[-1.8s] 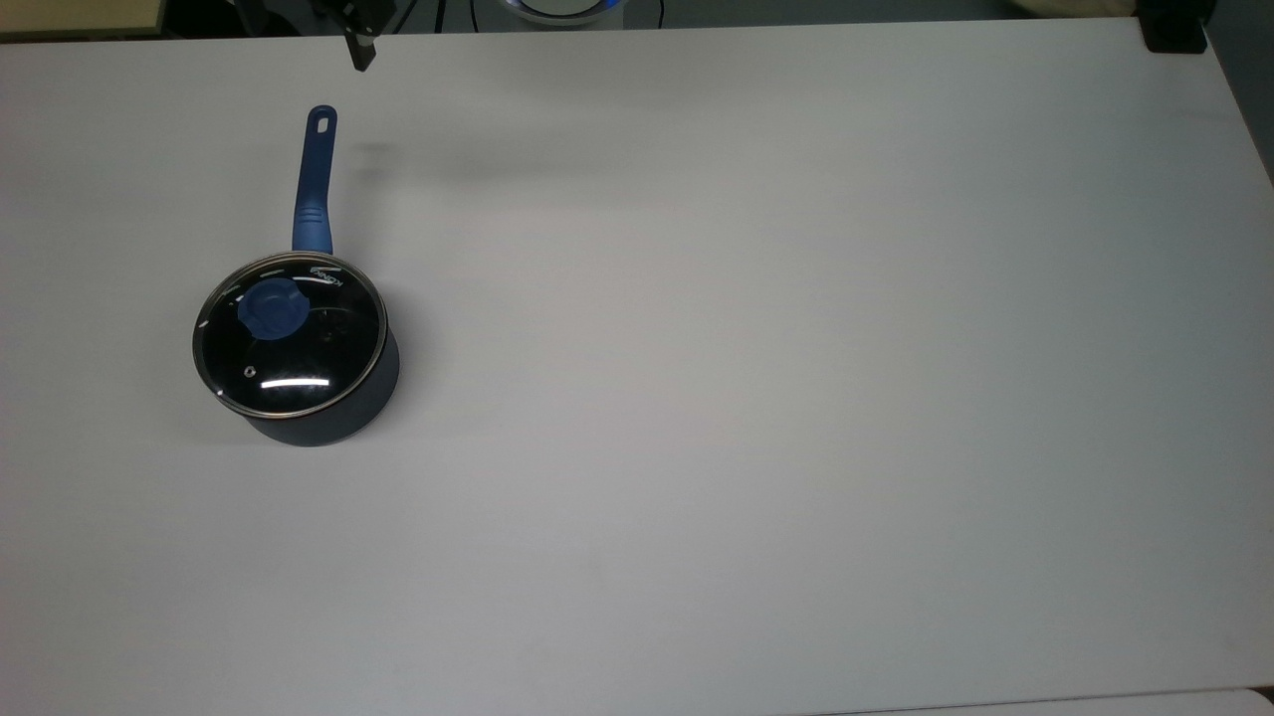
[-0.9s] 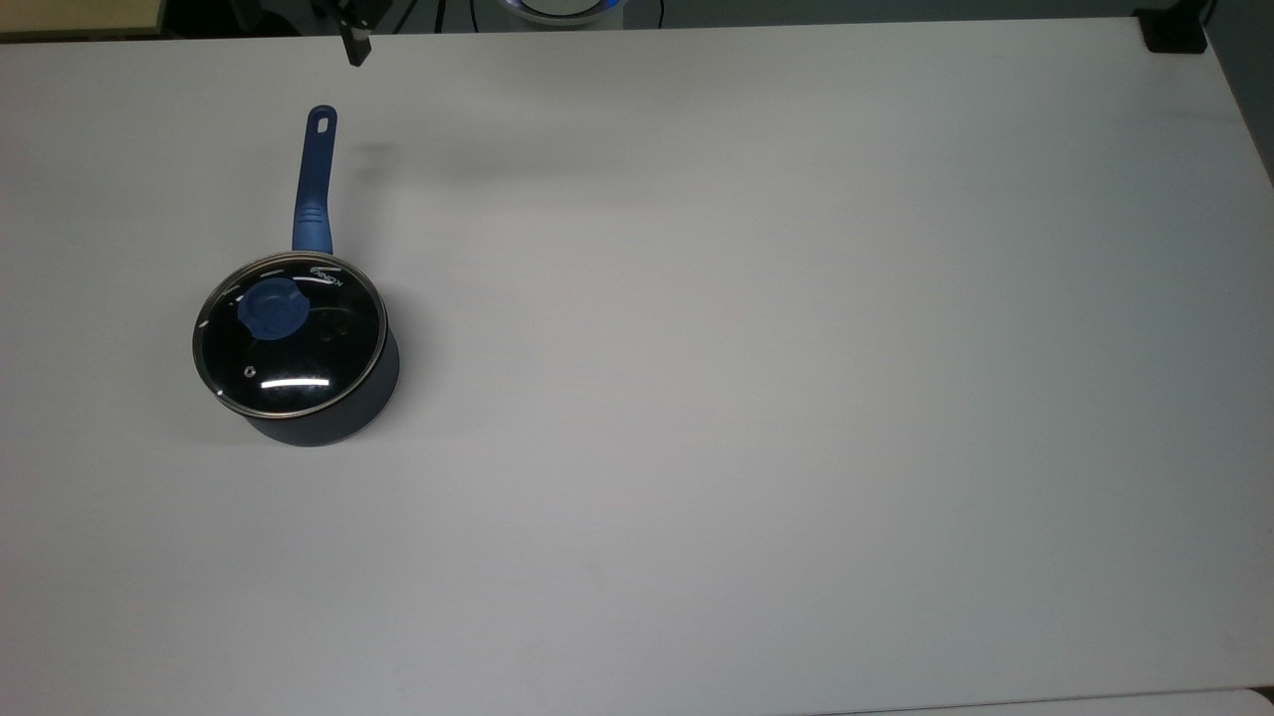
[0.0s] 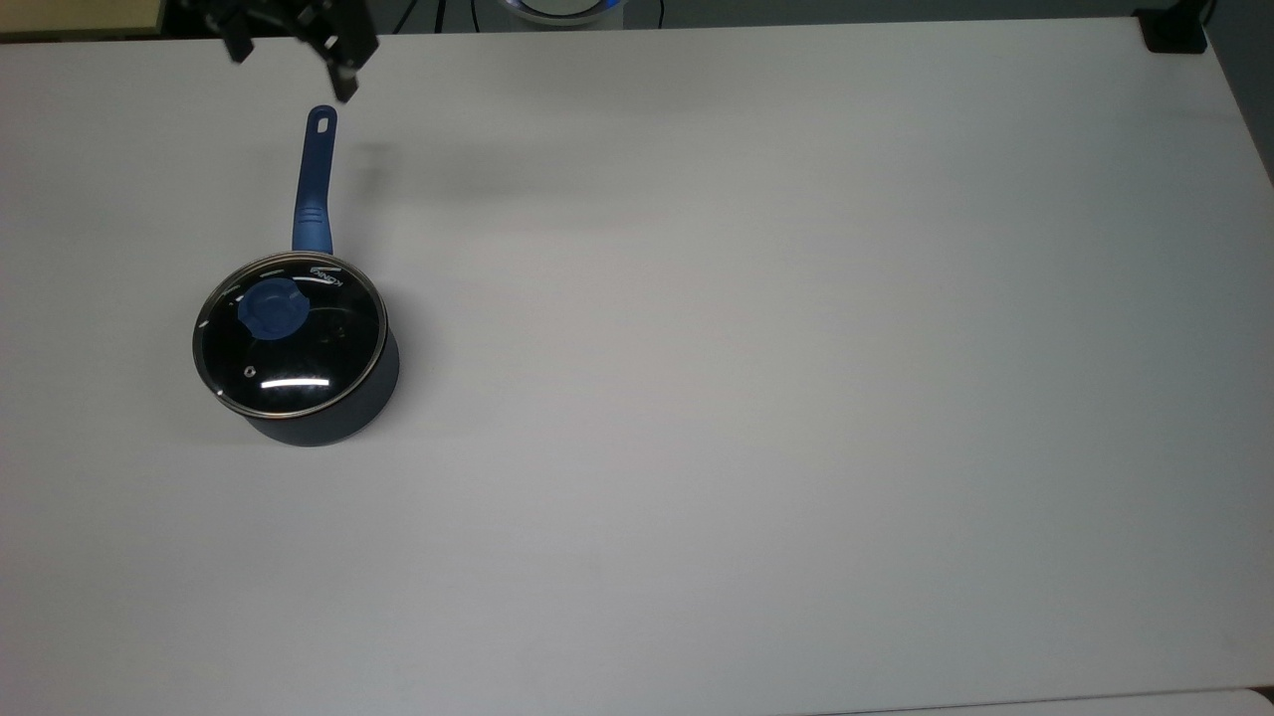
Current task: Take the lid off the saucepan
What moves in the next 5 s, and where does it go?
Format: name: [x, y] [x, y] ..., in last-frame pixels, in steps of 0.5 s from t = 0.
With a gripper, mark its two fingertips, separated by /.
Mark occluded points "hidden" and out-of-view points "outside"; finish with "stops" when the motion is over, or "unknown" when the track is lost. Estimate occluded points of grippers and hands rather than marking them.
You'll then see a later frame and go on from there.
gripper: [250, 70]/[341, 104] [210, 166]/[290, 206] [228, 220]/[287, 270] [246, 243]/[298, 297] [267, 284]/[320, 337] [281, 294]/[333, 345] [281, 296]/[331, 345] [277, 295]/[326, 345] [275, 294]/[325, 344] [271, 284]/[320, 335] [284, 291]/[328, 344]

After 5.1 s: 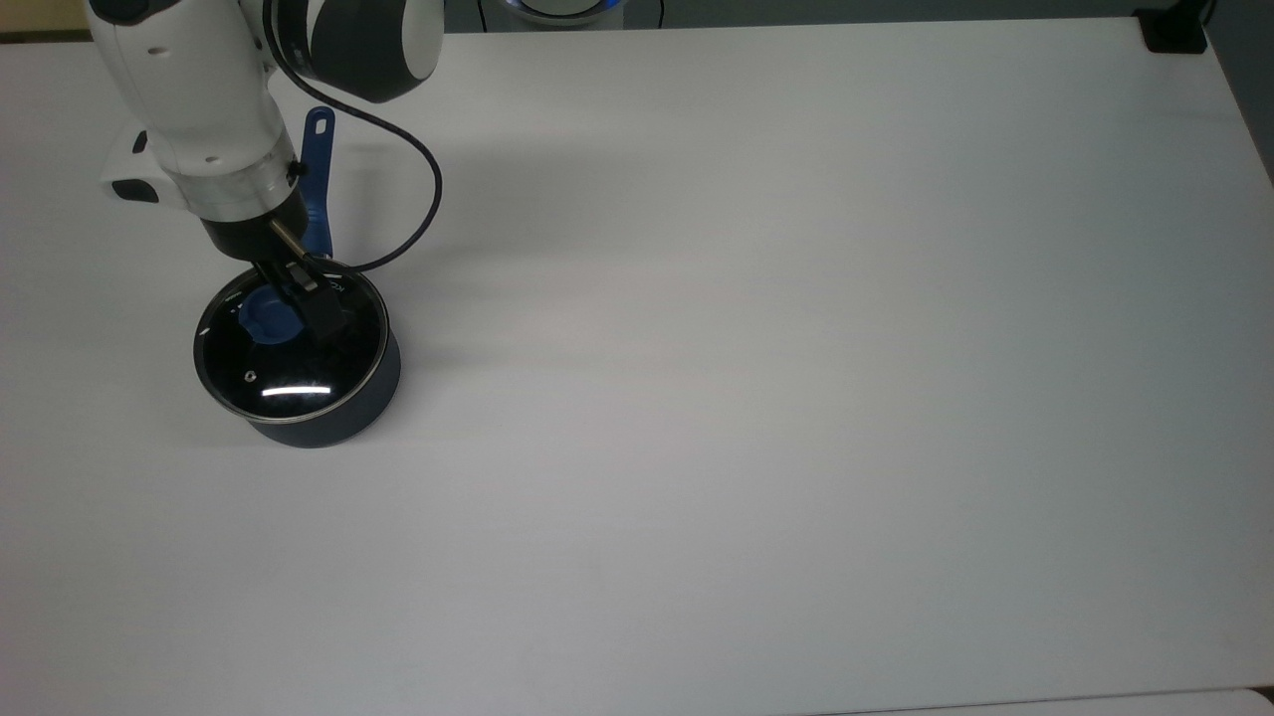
glass lid with blue knob: [291, 340] [291, 340] [291, 340] [281, 335] [271, 329] [263, 325] [274, 305] [341, 297] [481, 277] [574, 246] [626, 252]
gripper: [286, 293]/[329, 346] [269, 296]/[309, 348] [267, 301]/[305, 352] [275, 311]/[306, 352] [267, 313]/[296, 352] [258, 310]/[287, 349] [266, 280]/[297, 318] [321, 273]/[359, 307] [470, 258]/[521, 283] [588, 218]/[642, 233] [627, 233]/[685, 244]

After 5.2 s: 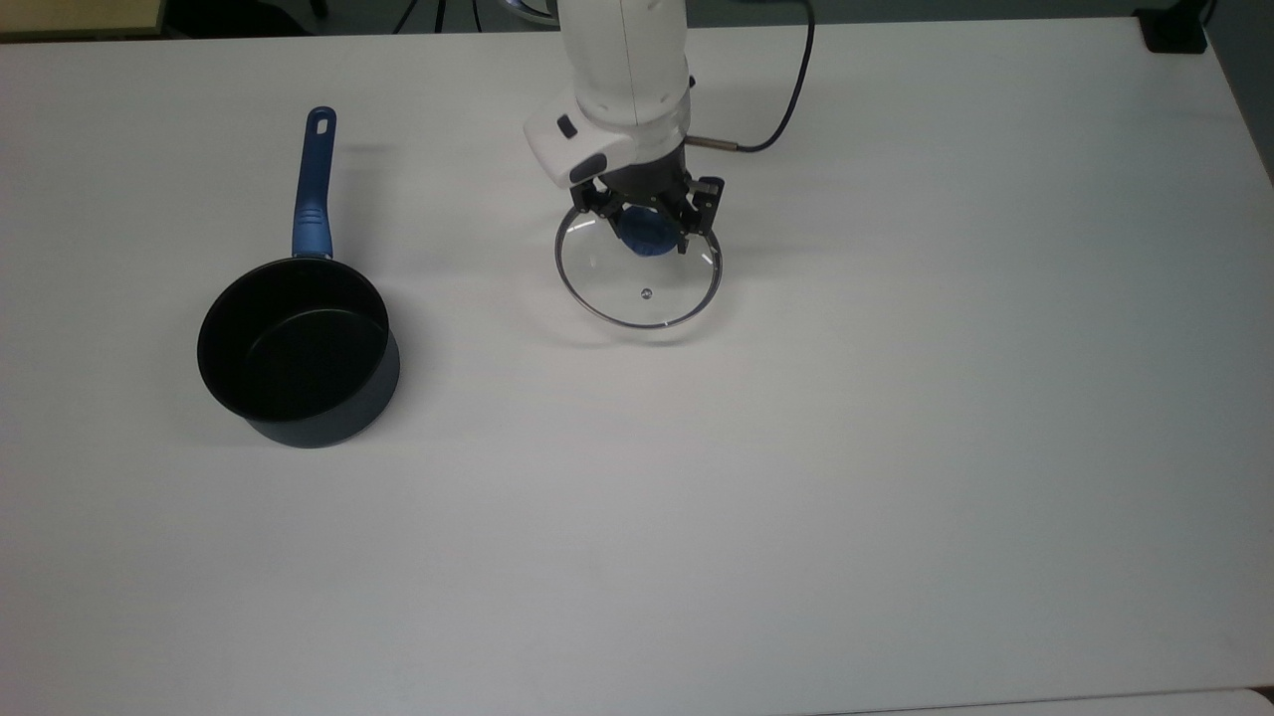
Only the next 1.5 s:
glass lid with blue knob: [639, 261] [657, 286] stops
gripper: [636, 245]/[692, 256] [638, 257]/[693, 268] [639, 259]/[694, 270] [563, 153]/[656, 161]

